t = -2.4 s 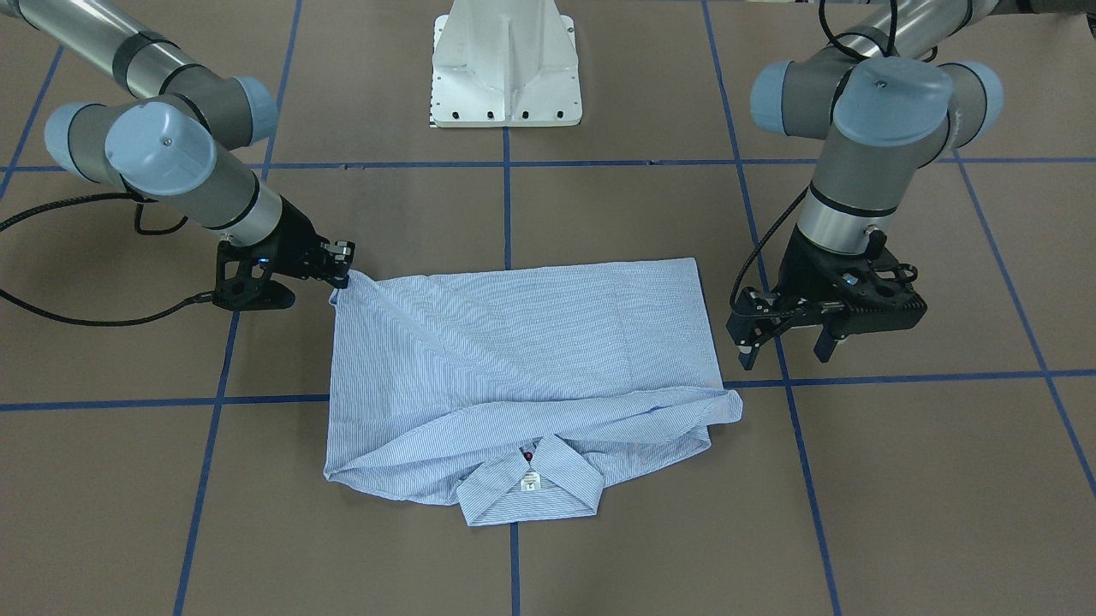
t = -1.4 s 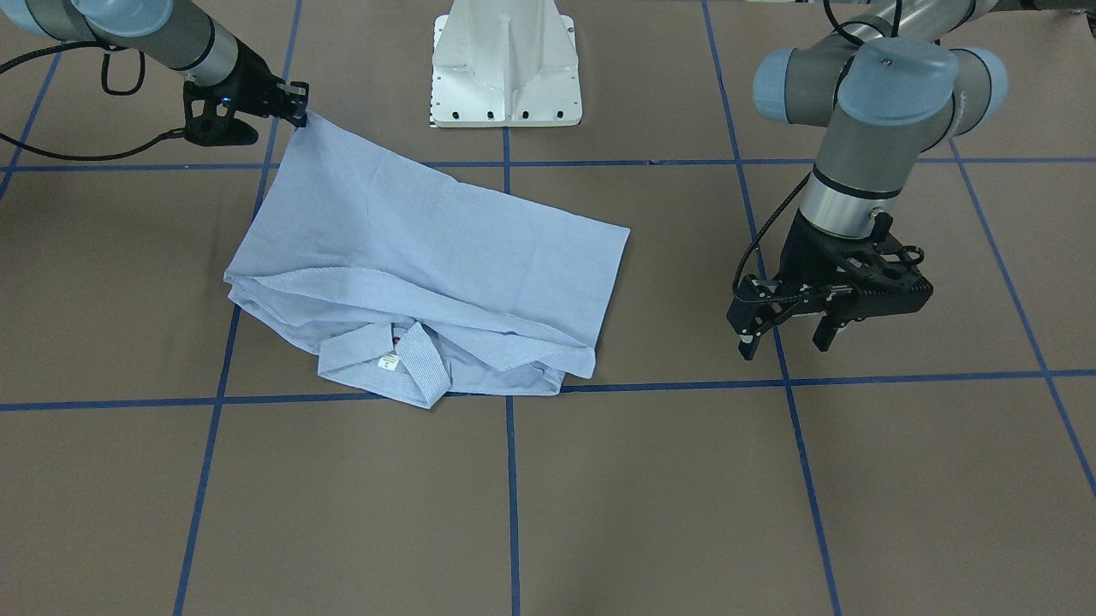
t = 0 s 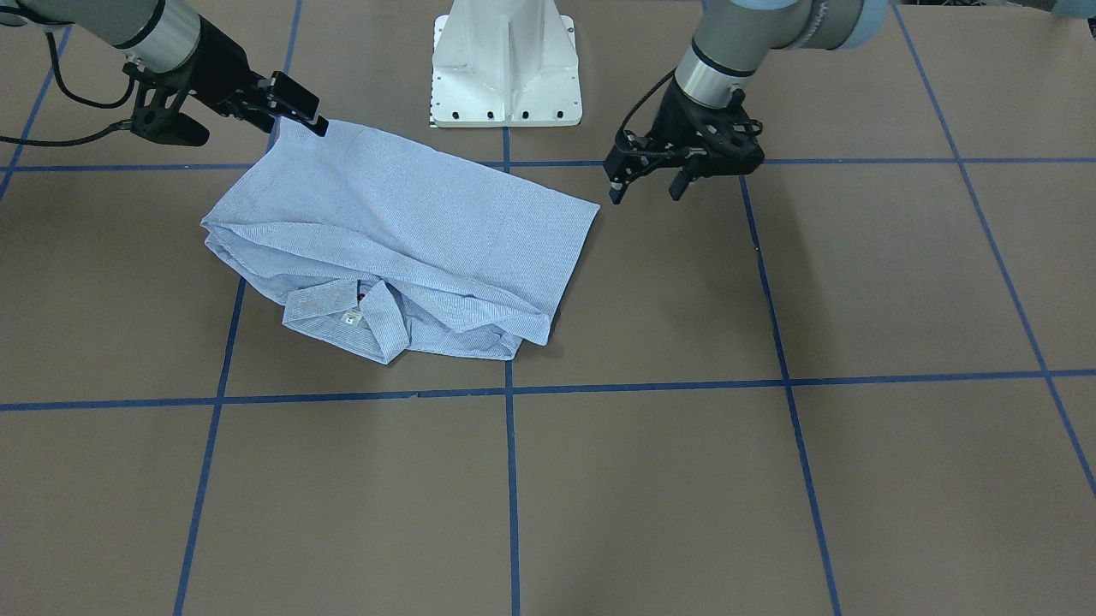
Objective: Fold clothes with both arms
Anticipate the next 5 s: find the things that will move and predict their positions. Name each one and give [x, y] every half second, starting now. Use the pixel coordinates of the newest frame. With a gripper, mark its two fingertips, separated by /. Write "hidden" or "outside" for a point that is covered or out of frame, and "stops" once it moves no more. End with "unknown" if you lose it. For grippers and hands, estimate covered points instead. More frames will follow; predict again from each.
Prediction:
light blue striped shirt: [401, 241] [401, 241] [401, 241] [401, 241] [402, 243] [419, 260] [436, 277] [452, 295] [462, 337] [471, 356] [473, 359]
robot's left gripper: [670, 199]/[615, 202] [602, 171]/[554, 180] [598, 190]/[554, 201] [601, 197]/[563, 209] [596, 205]/[570, 213] [587, 219]/[586, 219] [612, 268]/[612, 268] [616, 367]/[616, 368] [581, 453]/[580, 453] [573, 473]/[569, 474] [603, 465]/[565, 471]
robot's right gripper: [326, 131]/[276, 128] [313, 154]/[261, 158] [317, 161]/[265, 166] [317, 162]/[265, 166] [314, 163]/[262, 167] [310, 167]/[257, 170] [306, 168]/[254, 172] [306, 167]/[255, 171] [306, 169]/[254, 173] [307, 174]/[255, 178] [338, 204]/[283, 209]

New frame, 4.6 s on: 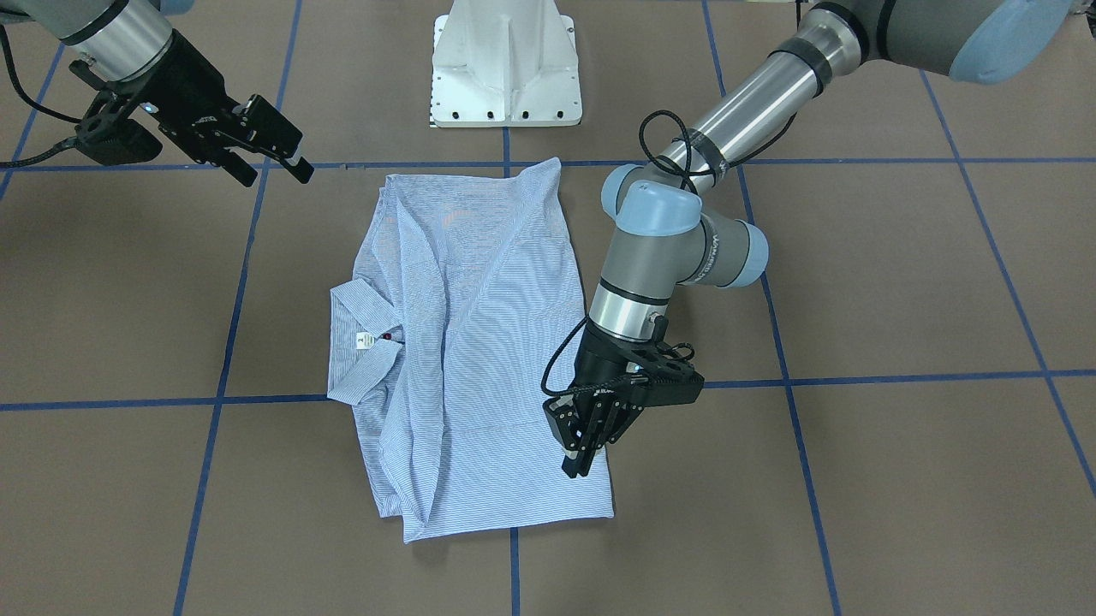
robot's left gripper: [576, 474]/[568, 475] [619, 450]/[571, 457] [671, 378]/[616, 383] [690, 355]/[634, 358] [688, 353]/[632, 356] [683, 352]/[626, 354] [678, 351]/[622, 353] [674, 348]/[618, 349] [674, 347]/[617, 347] [672, 336]/[614, 336] [669, 332]/[610, 331]
robot's right gripper: [310, 178]/[257, 182] [347, 210]/[290, 216] [396, 245]/[332, 253] [460, 287]/[395, 296] [455, 299]/[395, 306] [440, 298]/[381, 304] [388, 295]/[326, 303] [334, 299]/[269, 306] [345, 284]/[277, 297] [397, 309]/[334, 329] [414, 349]/[352, 369]

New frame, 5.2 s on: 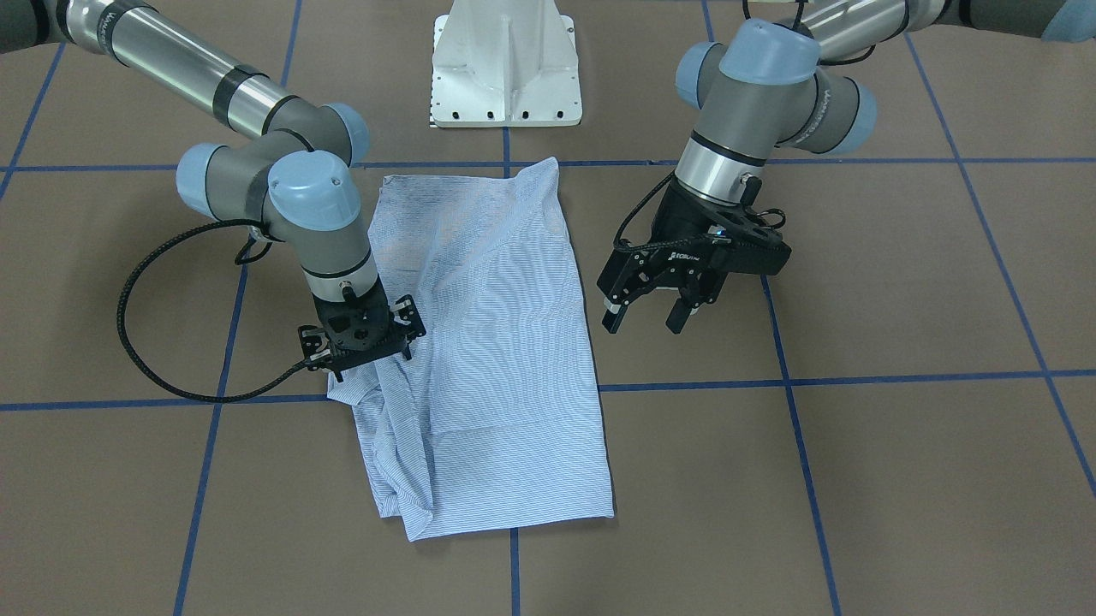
robot's left gripper: [668, 332]/[610, 331] [666, 332]/[607, 330] [662, 331]/[602, 329] [660, 330]/[600, 328] [624, 270]/[565, 267] [585, 192]/[533, 191] [568, 163]/[520, 168] [566, 167]/[523, 174] [559, 168]/[525, 173] stops
robot's right gripper: [407, 358]/[345, 378] [388, 377]/[325, 397] [353, 399]/[286, 421] [321, 412]/[252, 437] [333, 368]/[266, 395] [316, 289]/[251, 305] [316, 264]/[253, 277] stops

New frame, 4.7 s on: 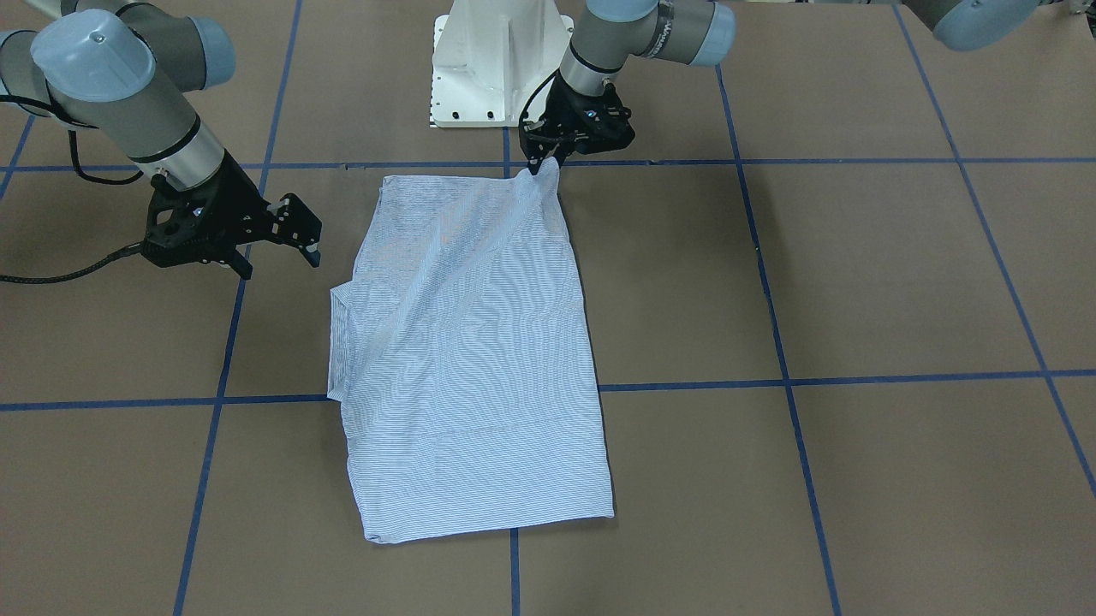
robot's right gripper: [317, 264]/[254, 276] [317, 265]/[254, 277] [316, 265]/[253, 277] [323, 261]/[261, 272] [379, 217]/[324, 218] [420, 179]/[372, 168] [442, 172]/[394, 154] [443, 188]/[395, 168] [436, 198]/[390, 177] stops

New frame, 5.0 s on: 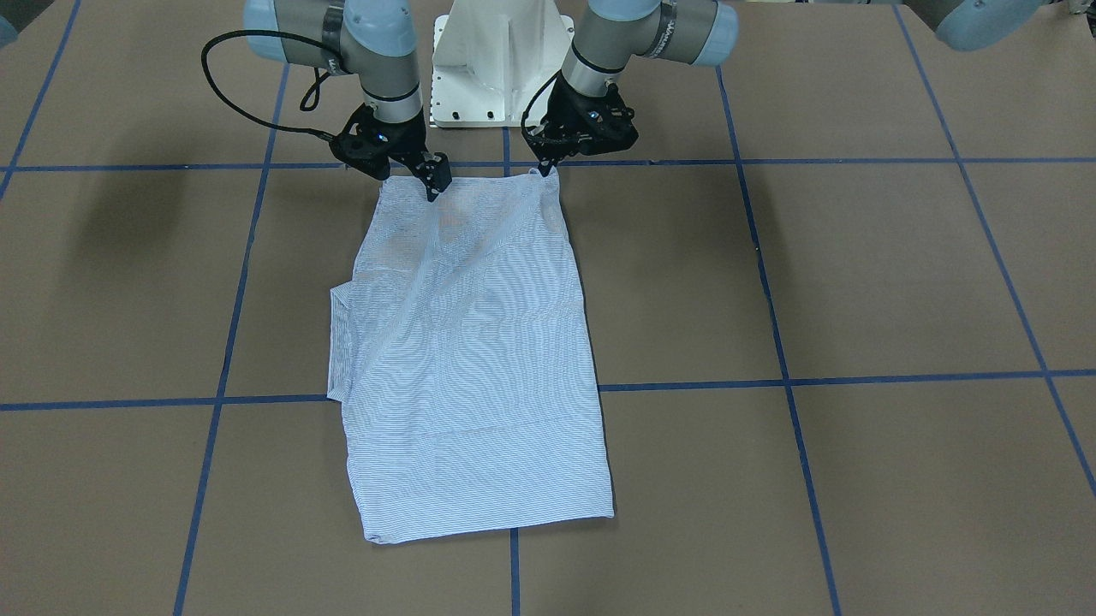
light blue striped shirt: [468, 364] [468, 364] [468, 364] [468, 364] [466, 362] [465, 360] [464, 358] [469, 332] [474, 303] [478, 271] [479, 232]
robot's left gripper: [543, 174]/[542, 174] [543, 174]/[542, 174] [543, 174]/[543, 174] [543, 174]/[543, 175] [543, 175]/[543, 175] [544, 175]/[543, 175] [544, 176]/[543, 176] [543, 173]/[542, 173] [552, 129]/[552, 129] [555, 87]/[554, 87] [554, 42]/[553, 42]
robot's right gripper: [432, 199]/[388, 176] [429, 200]/[388, 178] [425, 200]/[389, 181] [425, 198]/[386, 178] [423, 198]/[388, 178] [421, 196]/[392, 181] [411, 189]/[408, 187] [415, 179]/[414, 179] [415, 148]/[414, 147] [412, 98]/[411, 97] [417, 61]/[416, 60]

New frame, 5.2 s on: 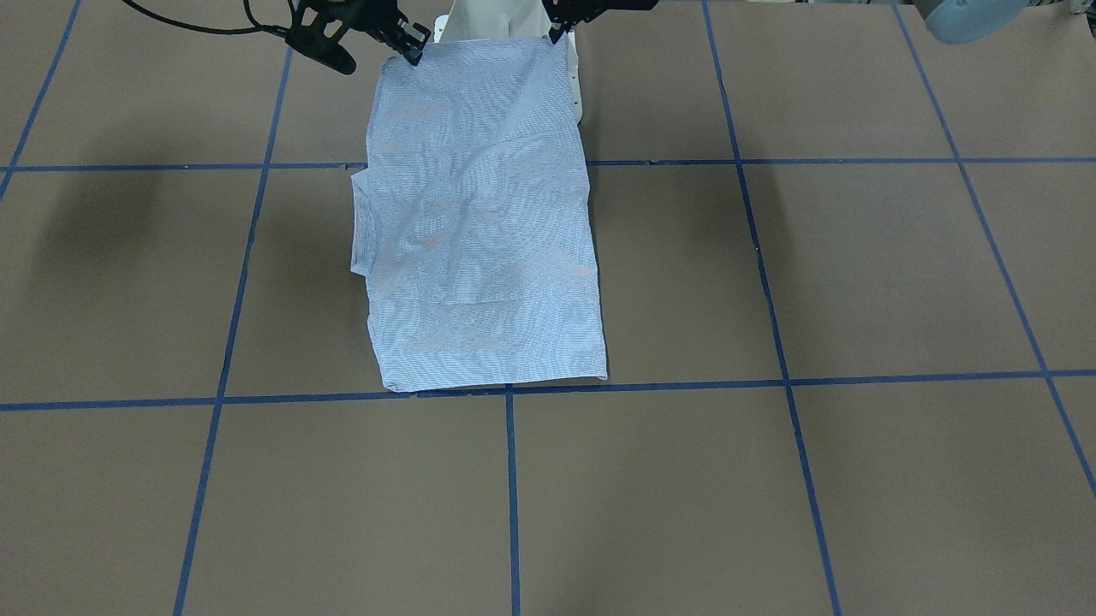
light blue striped shirt: [479, 219] [481, 227] [481, 255] [480, 285] [484, 303] [490, 315] [488, 321] stops
robot's left gripper: [554, 38]/[553, 38] [558, 54]/[557, 54] [569, 121]/[568, 121] [566, 196]/[566, 196] [575, 241]/[575, 241] [571, 280]/[570, 280] [583, 308]/[582, 308] [591, 319]/[571, 323] [645, 312]/[593, 322] [736, 277]/[676, 280] [895, 275]/[826, 271]
robot's right gripper: [418, 59]/[417, 58] [415, 103]/[414, 102] [403, 184]/[402, 184] [423, 247]/[422, 247] [438, 290]/[437, 289] [439, 315]/[438, 315] [439, 335]/[437, 334] [464, 349]/[429, 334] [472, 346]/[413, 324] [348, 353]/[281, 342] [170, 349]/[91, 350]

